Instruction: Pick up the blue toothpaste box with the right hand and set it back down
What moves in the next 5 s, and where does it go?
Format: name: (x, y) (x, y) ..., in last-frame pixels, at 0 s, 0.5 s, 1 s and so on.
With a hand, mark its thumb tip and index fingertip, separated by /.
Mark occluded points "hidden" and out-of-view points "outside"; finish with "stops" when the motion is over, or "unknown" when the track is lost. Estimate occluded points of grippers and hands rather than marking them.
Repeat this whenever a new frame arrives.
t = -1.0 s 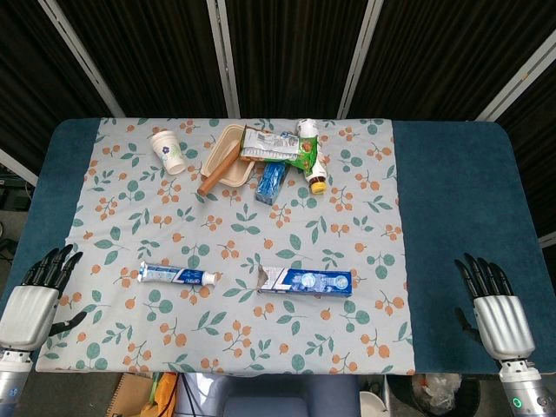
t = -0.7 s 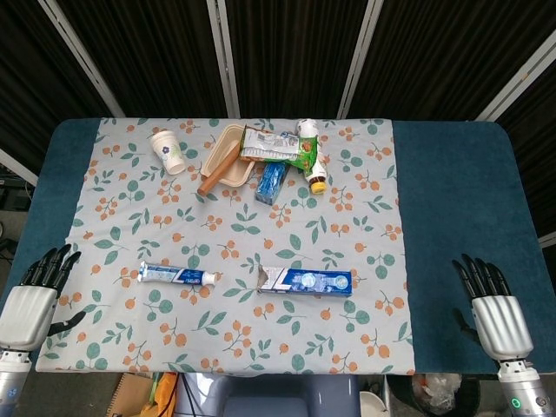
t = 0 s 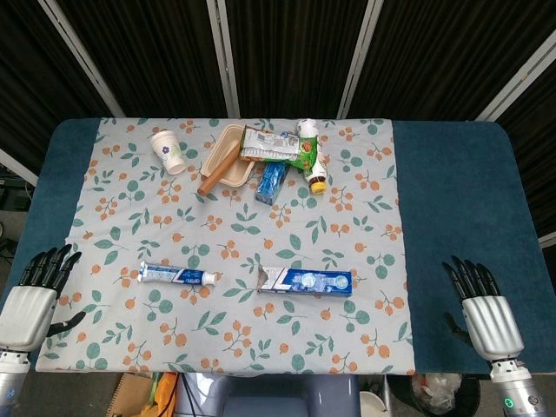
blue toothpaste box: (305, 281) (305, 281) (305, 281) (305, 283) (307, 287) (310, 286) (317, 276) (331, 270) (334, 269) (335, 269) (340, 265)
toothpaste tube with white cap: (176, 275) (176, 275) (176, 275) (176, 275) (176, 275) (176, 275) (176, 275) (177, 274) (179, 274) (180, 275) (184, 259)
left hand: (85, 313)/(81, 252) (85, 314)/(82, 253) (84, 314)/(80, 253) (85, 314)/(81, 252) (86, 314)/(81, 253) (92, 307)/(92, 250) (109, 288)/(119, 244) (141, 282)/(153, 249) (159, 286)/(171, 256) (165, 285)/(178, 257) (167, 266)/(182, 240)
right hand: (446, 314)/(443, 262) (412, 306)/(409, 254) (316, 321)/(301, 274) (292, 312)/(278, 271) (290, 305)/(280, 274) (291, 298)/(284, 270) (296, 287)/(290, 258) (310, 279)/(304, 251) (312, 278)/(307, 249) (313, 278)/(308, 249) (318, 275)/(314, 244)

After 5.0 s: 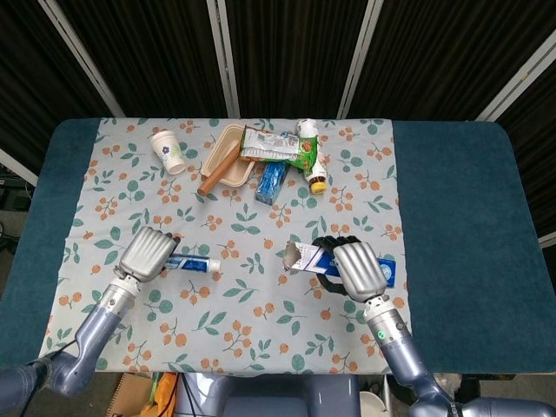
blue toothpaste box: (340, 265) (342, 268) (346, 267) (348, 265) (354, 260) (368, 254) (382, 243) (382, 238) (373, 265) (342, 287) (331, 292)
toothpaste tube with white cap: (181, 262) (232, 223) (254, 232) (270, 238) (298, 241) (328, 242) hidden (383, 240) (375, 267) hidden hidden
left hand: (164, 269)/(179, 242) (214, 225)/(232, 202) (239, 233)/(256, 212) (257, 225)/(276, 220) (286, 204)/(315, 229) (319, 205)/(355, 215) (323, 187)/(351, 187) (258, 204)/(283, 195) (135, 262)/(146, 230) (92, 290)/(98, 249) (86, 300)/(89, 249)
right hand: (318, 275)/(314, 244) (319, 276)/(315, 246) (323, 274)/(321, 244) (324, 273)/(322, 242) (332, 272)/(330, 235) (352, 269)/(353, 222) (372, 252)/(388, 210) (377, 241)/(398, 213) (363, 270)/(367, 241) (328, 297)/(318, 257) (323, 303)/(310, 255)

